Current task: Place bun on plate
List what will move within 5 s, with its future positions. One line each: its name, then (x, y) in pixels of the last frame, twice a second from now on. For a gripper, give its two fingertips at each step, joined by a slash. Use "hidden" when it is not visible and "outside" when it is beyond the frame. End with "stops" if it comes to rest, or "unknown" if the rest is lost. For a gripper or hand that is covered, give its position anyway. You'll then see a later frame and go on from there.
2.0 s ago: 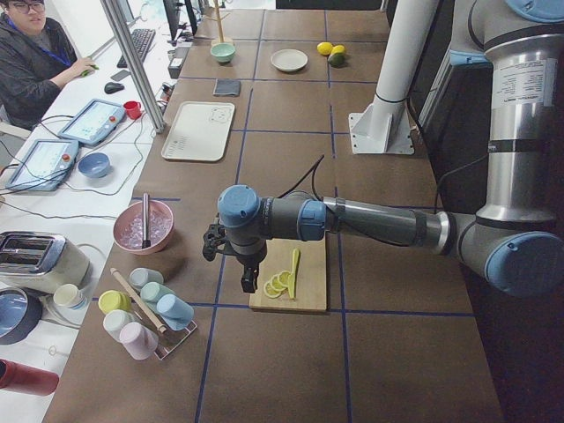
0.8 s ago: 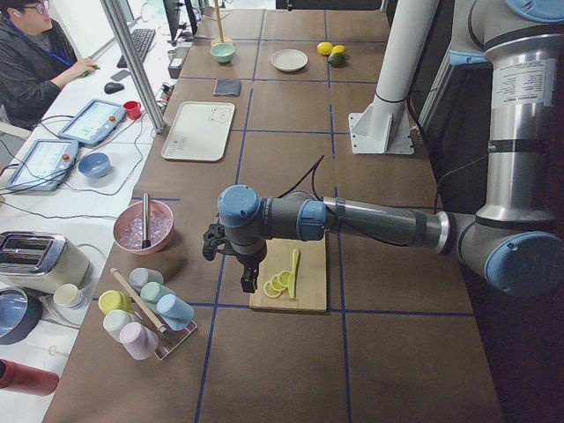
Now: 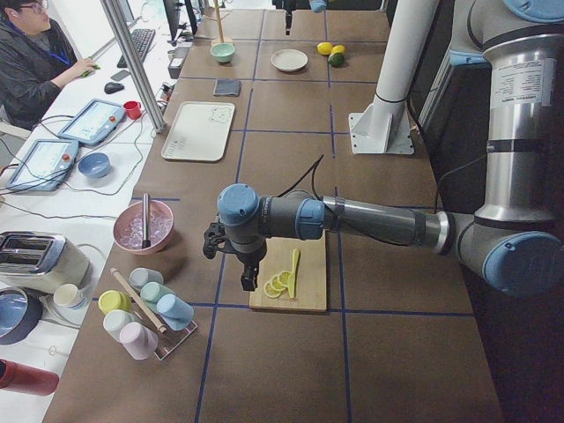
round cream plate: (289, 60) (289, 60) (289, 60) (289, 61) (286, 62) (279, 67) (272, 81) (271, 97) (274, 112) (278, 128) (279, 131)
robot's right gripper: (289, 40)/(289, 35) (291, 52)/(291, 47) (293, 57)/(292, 51) (292, 59)/(292, 55) (291, 58)/(291, 57) (281, 61)/(281, 61) (272, 75)/(272, 74) (270, 94)/(270, 94) (275, 112)/(276, 112) (282, 119)/(283, 118) (273, 110)/(277, 104)

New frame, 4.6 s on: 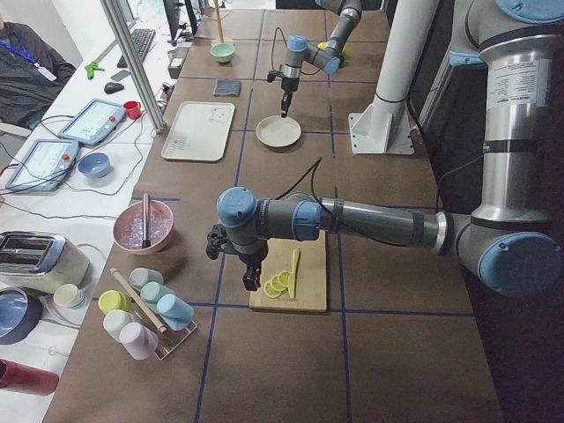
small white bun: hidden hidden hidden (285, 226) (285, 226) (285, 226) (285, 226) (285, 226) (285, 219) (284, 205) (283, 190)
robot's left gripper: (257, 286)/(263, 256) (257, 284)/(263, 255) (254, 279)/(261, 250) (247, 275)/(255, 247) (238, 268)/(249, 241) (229, 254)/(241, 228) (247, 232)/(255, 210) (269, 235)/(272, 215) (279, 237)/(281, 217) (282, 229)/(282, 224) (278, 199)/(278, 195)
robot's right gripper: (281, 120)/(283, 118) (270, 104)/(275, 98) (259, 69)/(261, 60) (264, 35)/(262, 27) (285, 11)/(281, 4) (290, 6)/outside stops

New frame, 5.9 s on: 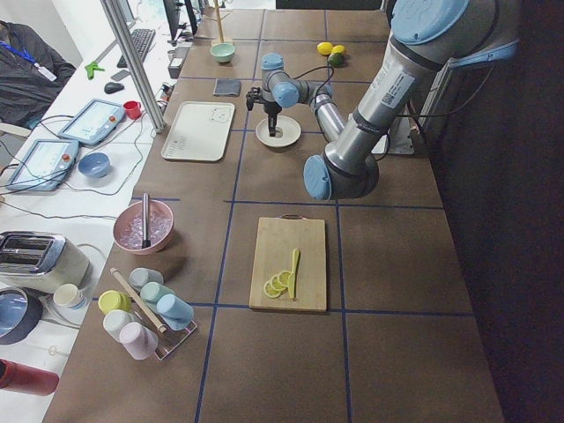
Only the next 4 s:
robot's left gripper: (273, 137)/(273, 134) (277, 134)/(277, 130) (277, 135)/(278, 124) (263, 137)/(268, 124) (235, 179)/(246, 162) (220, 231)/(233, 208) (231, 266)/(240, 239) (245, 291)/(253, 261) (248, 305)/(256, 274)

